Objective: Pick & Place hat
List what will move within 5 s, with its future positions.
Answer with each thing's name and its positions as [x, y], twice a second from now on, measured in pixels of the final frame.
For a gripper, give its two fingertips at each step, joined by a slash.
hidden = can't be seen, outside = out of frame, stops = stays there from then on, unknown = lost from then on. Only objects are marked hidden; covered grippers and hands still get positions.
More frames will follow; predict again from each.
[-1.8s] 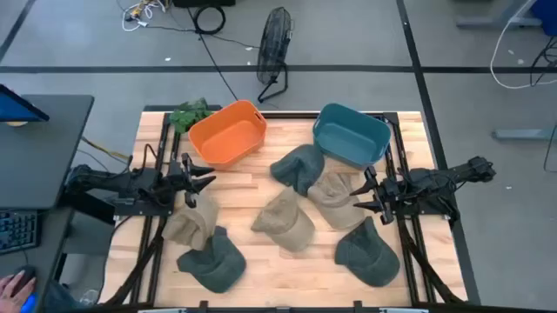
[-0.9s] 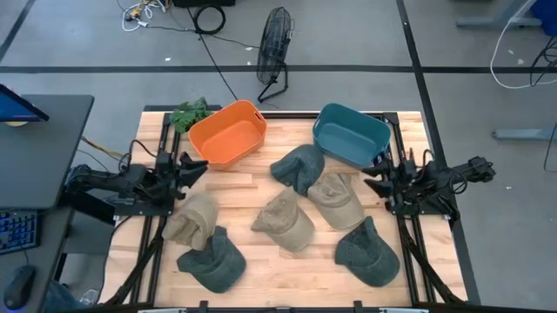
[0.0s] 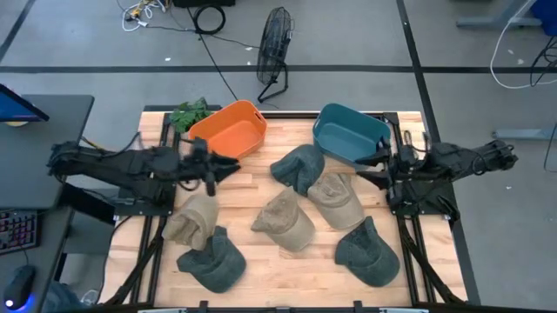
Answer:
tan baseball cap: [285, 222] [285, 222] [285, 222] [285, 222] [287, 219] [278, 176] [245, 134] [233, 139] [228, 142] stops
robot's left gripper: [241, 163]/[243, 169] [267, 190]/[270, 195] [268, 196]/[276, 203] [268, 203]/[275, 211] [279, 209]/[279, 209] [273, 169]/[273, 170] [243, 127]/[243, 127] [226, 129]/[226, 129] [229, 131]/[230, 131] [225, 138]/[231, 137] [234, 136]/[238, 136]
robot's right gripper: [353, 175]/[352, 164] [332, 185]/[332, 174] [331, 188]/[330, 174] stops

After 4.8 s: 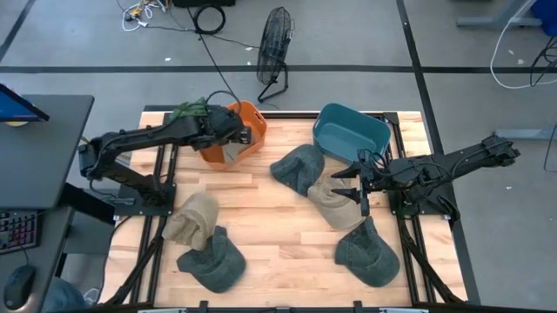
tan baseball cap: [192, 222] [192, 222] [192, 222] [192, 222] [192, 222] [192, 222] [192, 222] [199, 213] [217, 190] [231, 169] [231, 152]
dark green baseball cap: [214, 262] [214, 262] [214, 262] [214, 262] [214, 262] [214, 262] [214, 262] [216, 263] [222, 266] [227, 268] [227, 268]
robot's left gripper: [232, 131]/[238, 132] [240, 154]/[241, 154] [231, 156]/[231, 156] [221, 152]/[221, 152] [230, 169]/[230, 169] [207, 215]/[218, 216] [188, 226]/[202, 224] [202, 228]/[209, 226] [228, 218]/[229, 218] [248, 172]/[249, 172] [236, 136]/[237, 137]

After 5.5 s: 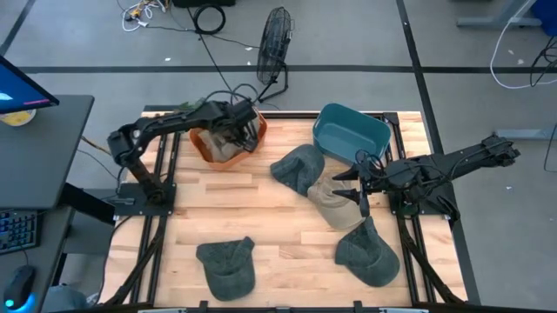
tan baseball cap: [337, 200] [337, 200] [337, 200] [337, 200] [337, 200] [337, 200] [337, 205] [329, 206] [324, 204] [318, 199] [309, 191]
robot's left gripper: [241, 141]/[242, 141] [237, 148]/[243, 151] [237, 141]/[245, 145] [257, 148]/[264, 155] [257, 161]/[263, 169] [258, 165]/[264, 173] [272, 172]/[276, 182] [300, 189]/[301, 199] [309, 196]/[309, 206] [306, 199]/[306, 208] [299, 204]/[299, 204]
robot's right gripper: [333, 192]/[333, 179] [333, 192]/[333, 179] [333, 194]/[333, 181] [343, 201]/[344, 189] [335, 207]/[336, 195] [331, 207]/[333, 197] [334, 209]/[334, 209] [323, 212]/[323, 212] [318, 209]/[318, 209] [312, 203]/[312, 203] [310, 199]/[309, 197]

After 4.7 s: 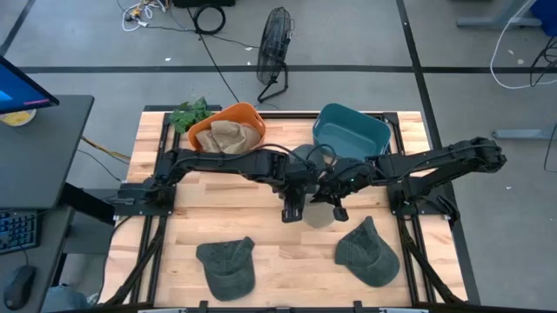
tan baseball cap: [316, 197] [304, 188] [272, 161] [239, 136] [229, 131] stops
robot's left gripper: [300, 201]/[301, 207] [296, 204]/[296, 205] [264, 173]/[264, 174] [249, 133]/[250, 134] [235, 135]/[236, 136] [240, 140]/[244, 141] [238, 139]/[247, 143] [245, 179]/[250, 187] [220, 227]/[223, 236] [223, 262]/[224, 272] [225, 262]/[227, 271]
robot's right gripper: [310, 201]/[310, 200] [313, 201]/[311, 194] [329, 173]/[332, 161] [336, 167]/[340, 156] [337, 168]/[341, 157] [337, 168]/[341, 157] [337, 169]/[340, 158] [340, 207]/[337, 195] [341, 236]/[337, 225] [335, 241]/[333, 230] [323, 242]/[320, 230]

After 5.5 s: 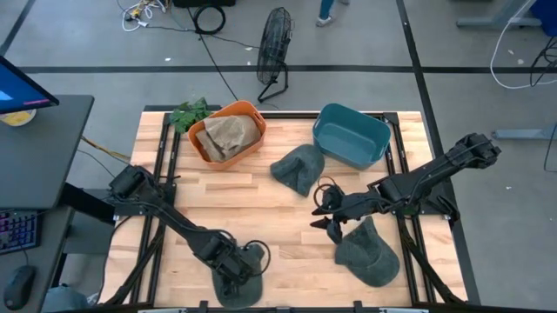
dark green baseball cap: [236, 276] [269, 258] [287, 230] [299, 213] [300, 202] [302, 197] [329, 164] [356, 137] [358, 135] [352, 138] [350, 138]
robot's left gripper: [235, 277]/[235, 278] [260, 254]/[260, 255] [279, 221]/[279, 222] [292, 206]/[292, 206] [299, 201]/[299, 201] [300, 197]/[299, 201] [296, 187]/[299, 197] [296, 180]/[300, 188] stops
robot's right gripper: [311, 225]/[313, 214] [304, 222]/[305, 213] [301, 220]/[298, 206] [303, 213]/[301, 200] [305, 209]/[304, 197] [307, 203]/[307, 202] [320, 173]/[320, 173] [355, 137]/[356, 136] [342, 132]/[342, 132] [332, 138]/[335, 137] [332, 133]/[341, 130]

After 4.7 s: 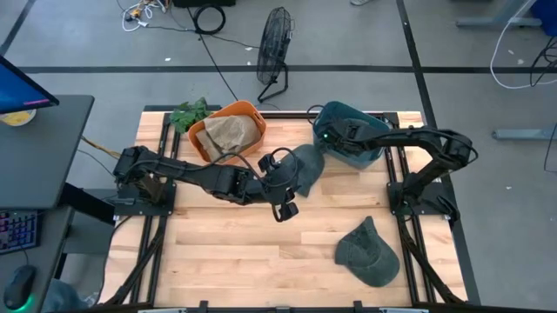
dark green baseball cap: [298, 169] [298, 169] [298, 169] [298, 169] [298, 172] [307, 175] [333, 157] [357, 136] [360, 136] [358, 134] [355, 132]
robot's right gripper: [330, 137]/[336, 135] [329, 139]/[336, 135] [307, 163]/[312, 155] [298, 171]/[305, 159] [303, 169]/[305, 165] [304, 171]/[304, 171] [340, 150]/[340, 150] [362, 129]/[362, 129] [361, 130]/[361, 130] [359, 124]/[358, 123] [355, 127]/[354, 123]

